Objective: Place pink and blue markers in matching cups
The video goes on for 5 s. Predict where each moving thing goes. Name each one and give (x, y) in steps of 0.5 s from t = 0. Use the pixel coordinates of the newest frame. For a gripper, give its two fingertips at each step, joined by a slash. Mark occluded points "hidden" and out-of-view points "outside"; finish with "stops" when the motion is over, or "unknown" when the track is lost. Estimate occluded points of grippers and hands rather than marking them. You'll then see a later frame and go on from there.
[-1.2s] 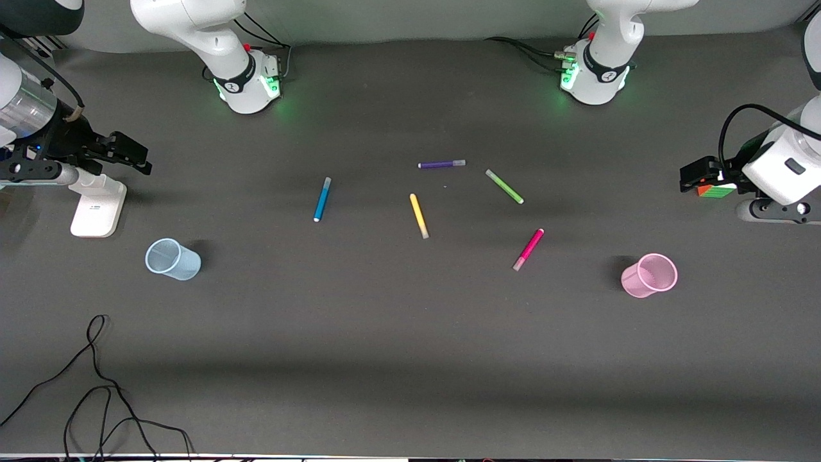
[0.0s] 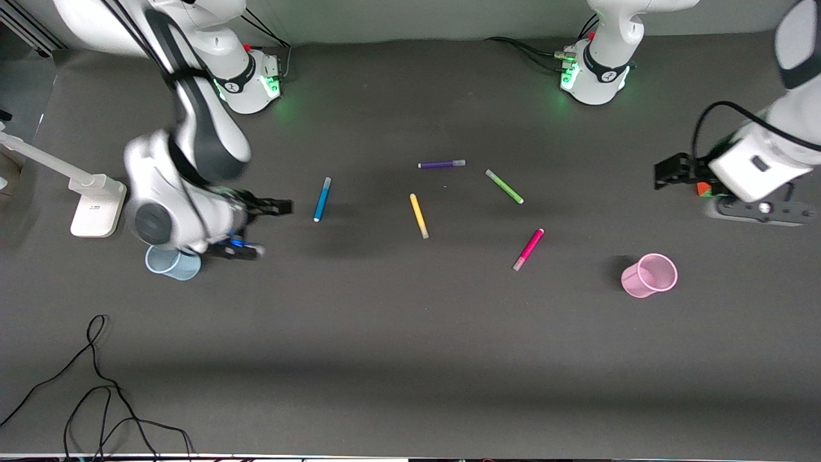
blue marker: (322, 199) (322, 199) (322, 199) (322, 200) (244, 215) (183, 237) (147, 259) (162, 262) (167, 262) stops
pink marker: (529, 249) (529, 249) (529, 249) (529, 249) (529, 249) (529, 249) (529, 249) (532, 253) (612, 247) (696, 240) (689, 240)
robot's left gripper: (656, 185)/(707, 191) (581, 166)/(627, 186) (555, 183)/(596, 205) (539, 209)/(574, 228) (526, 224)/(556, 243) (522, 228)/(549, 246) (529, 235)/(541, 242) (534, 238)/(539, 241) (596, 224)/(604, 226) (691, 213)/(699, 214) (685, 217)/(693, 217)
robot's right gripper: (255, 201)/(290, 204) (297, 206)/(327, 214) (307, 210)/(325, 216) (314, 212)/(319, 213) (240, 232)/(247, 233) (127, 250)/(135, 250) (135, 264)/(143, 263) (140, 266)/(160, 265) (119, 255)/(161, 254) (113, 235)/(156, 235) (96, 224)/(142, 222)

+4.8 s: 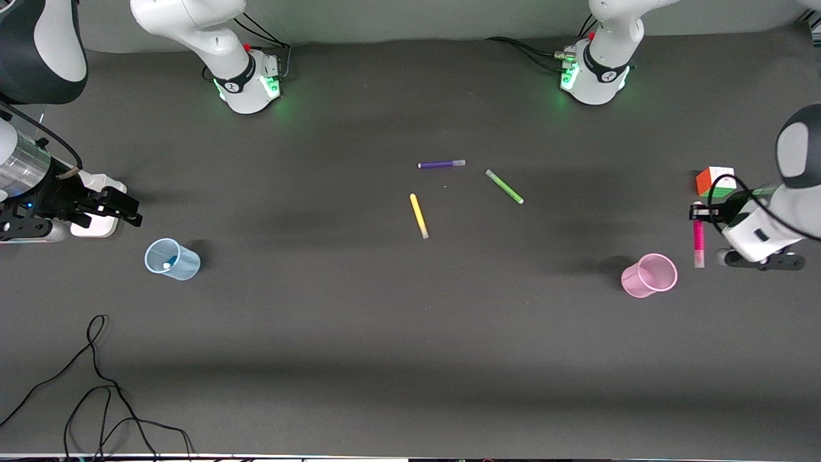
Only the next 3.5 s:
pink marker: (698, 240) (674, 240) (656, 250) (653, 258) (649, 271) stops
robot's left gripper: (692, 216)/(700, 216) (670, 226)/(678, 226) (653, 236)/(661, 237) (652, 238)/(666, 239) (663, 242)/(706, 244) (675, 236)/(722, 237) (683, 215)/(733, 215) (677, 200)/(729, 200)
robot's right gripper: (92, 224)/(139, 223) (102, 226)/(148, 225) (106, 228)/(151, 227) (105, 228)/(151, 227) (103, 234)/(149, 232) (108, 236)/(156, 233) (118, 237)/(164, 234) (116, 229)/(161, 225)

